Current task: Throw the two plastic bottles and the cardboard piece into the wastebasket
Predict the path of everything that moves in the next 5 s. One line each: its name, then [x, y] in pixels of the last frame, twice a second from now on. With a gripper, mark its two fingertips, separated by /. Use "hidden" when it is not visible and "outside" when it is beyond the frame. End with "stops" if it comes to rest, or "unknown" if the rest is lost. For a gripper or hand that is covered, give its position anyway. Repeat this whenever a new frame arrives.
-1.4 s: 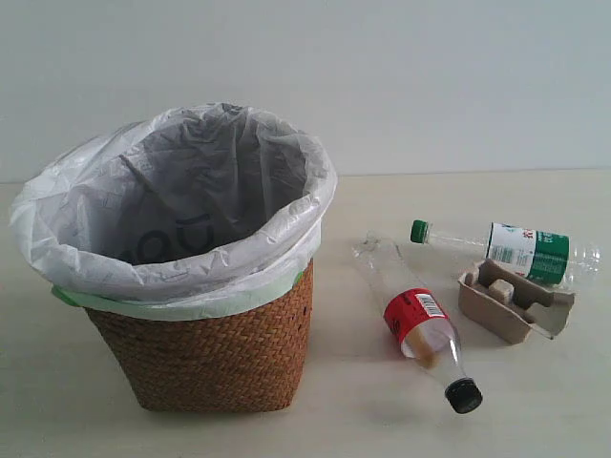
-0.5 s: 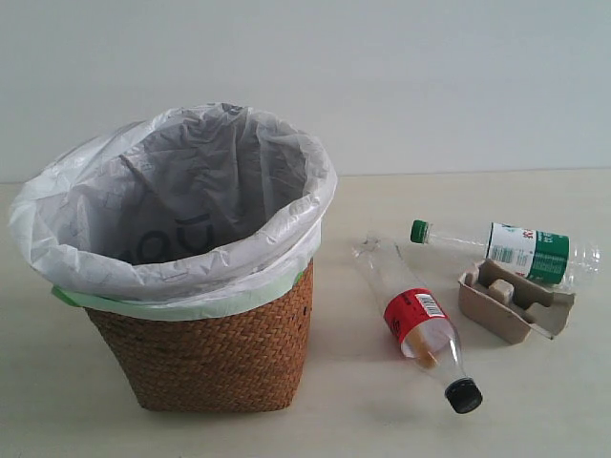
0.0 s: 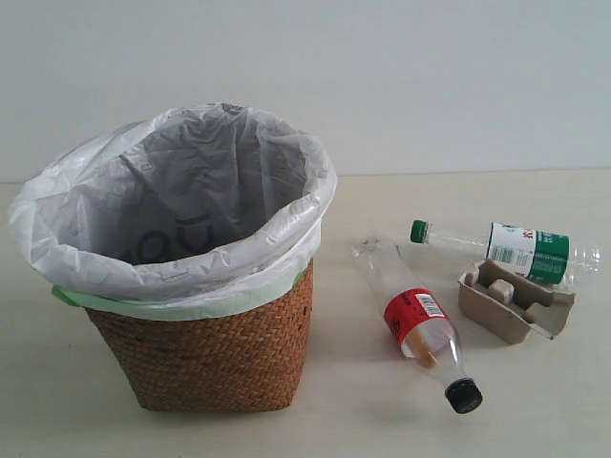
clear bottle with red label: [415, 320] [415, 320] [415, 320] [415, 320] [408, 324] [405, 329] [428, 256] [464, 133] [486, 61] [306, 31] [401, 39]
robot's right gripper: outside outside [428, 195]/[437, 196] [376, 270]/[424, 261] [362, 302]/[408, 285] [381, 342]/[431, 322] [390, 361]/[428, 346] [389, 204]/[434, 195] [469, 92]/[526, 85] outside outside

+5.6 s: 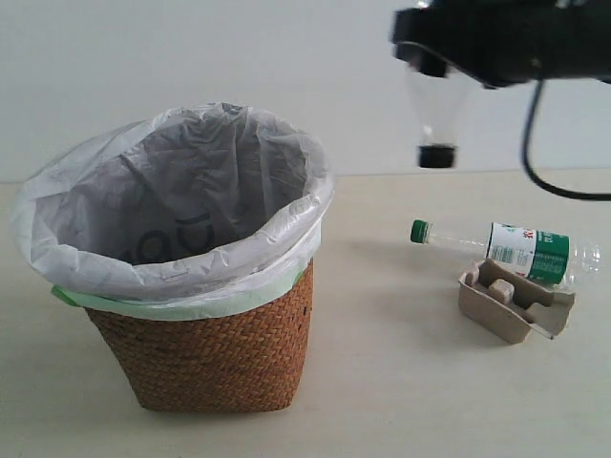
clear bottle with red label: [438, 52] [116, 215] [181, 243] [224, 250] stops
brown cardboard tray piece: [514, 302] [514, 302] [514, 302] [514, 302] [511, 305] [495, 263] [558, 162] [320, 63] [554, 91] [427, 51] [329, 23]
robot's right gripper: [387, 43]/[440, 48] outside [468, 168]/[533, 147] [457, 300]/[508, 275] [466, 321]/[514, 297] [469, 302]/[489, 293] [527, 188]/[553, 180] [279, 64]/[303, 67] [534, 110]/[565, 102] [266, 25]/[297, 43] outside/[258, 3]

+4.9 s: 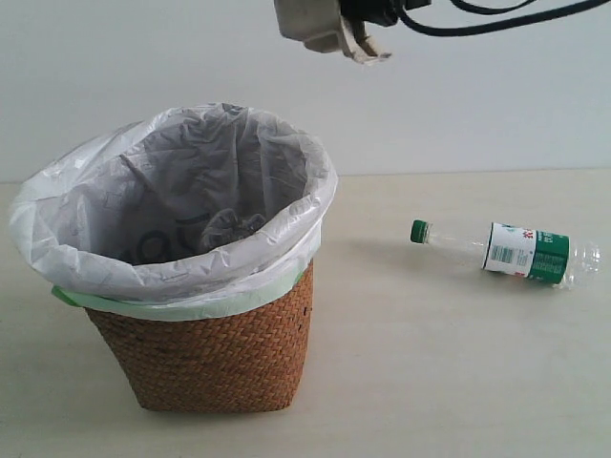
brown cardboard tray piece: [327, 19] [338, 41] [349, 62] [446, 213] [556, 384] [554, 386] [552, 386] [549, 386] [558, 345] [582, 245] [475, 181]
robot's right gripper: outside outside/[244, 32] [217, 26]/[282, 52] [398, 171]/[458, 163] [473, 264]/[537, 245] [515, 381]/outside [508, 381]/outside [507, 364]/[604, 388] [521, 375]/[560, 383] [530, 245]/[571, 247] [510, 197]/[551, 199]

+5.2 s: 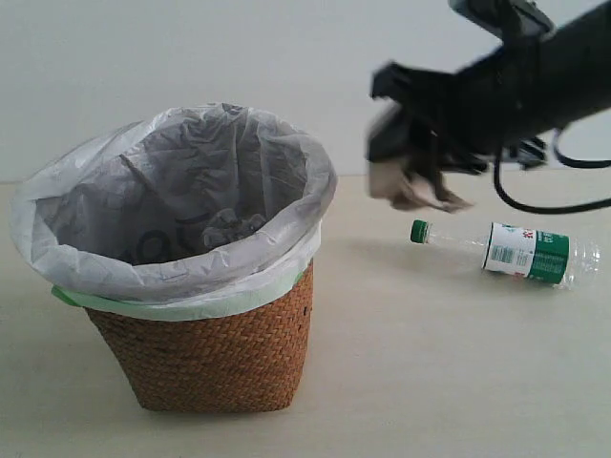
brown cardboard tray piece: [411, 167] [412, 59] [583, 112] [515, 74] [238, 213] [168, 255] stops
clear bottle with green label: [513, 252] [513, 252] [513, 252] [513, 252] [513, 252] [513, 252] [513, 252] [513, 251] [512, 245] [508, 240] [480, 184]
robot's right gripper: [367, 146]/[398, 159] [356, 66]/[388, 81] [462, 93]/[500, 95] [431, 56]/[470, 55] outside/[272, 16] [429, 93]/[494, 87] [504, 216]/[555, 188] [521, 250]/[559, 215] [513, 276]/[540, 238] [511, 280]/[538, 250] [430, 159]/[474, 148]

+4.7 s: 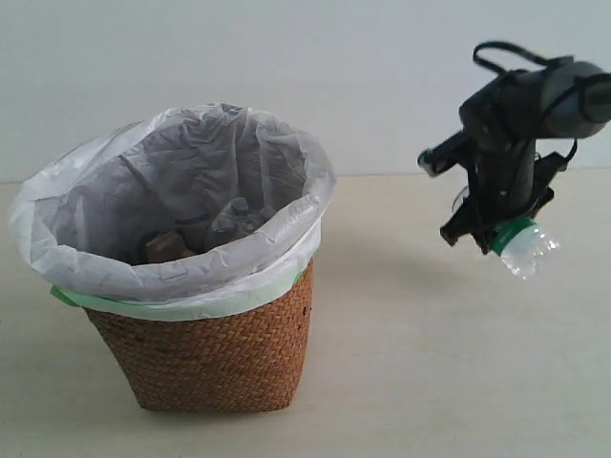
clear bottle with red label: [230, 244] [230, 244] [230, 244] [230, 244] [230, 244] [230, 244] [230, 244] [230, 244] [222, 250] [203, 262] [198, 265]
clear bottle with green label: [496, 218] [465, 155] [382, 77] [373, 33] [547, 93] [355, 31] [504, 63] [414, 41] [240, 43] [269, 106] [249, 103]
robot's right gripper: [485, 241]/[520, 217] [437, 191]/[484, 185] [313, 9]/[374, 14] [344, 13]/[404, 15] [581, 133]/outside outside/[318, 8] [524, 110]/[592, 108] [310, 33]/[363, 58] outside outside outside

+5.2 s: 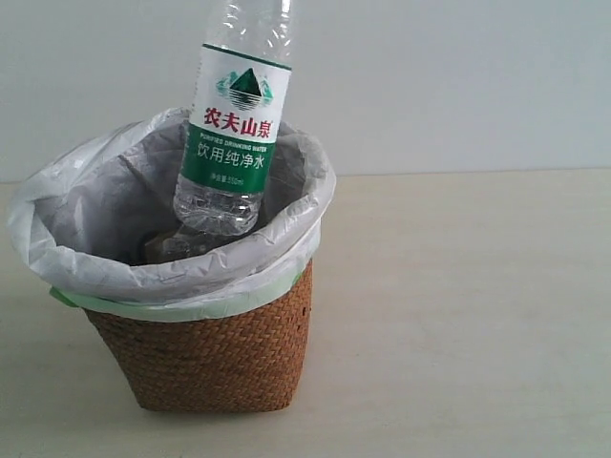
clear bottle with green label: [240, 100] [218, 160] [213, 197] [208, 234] stops

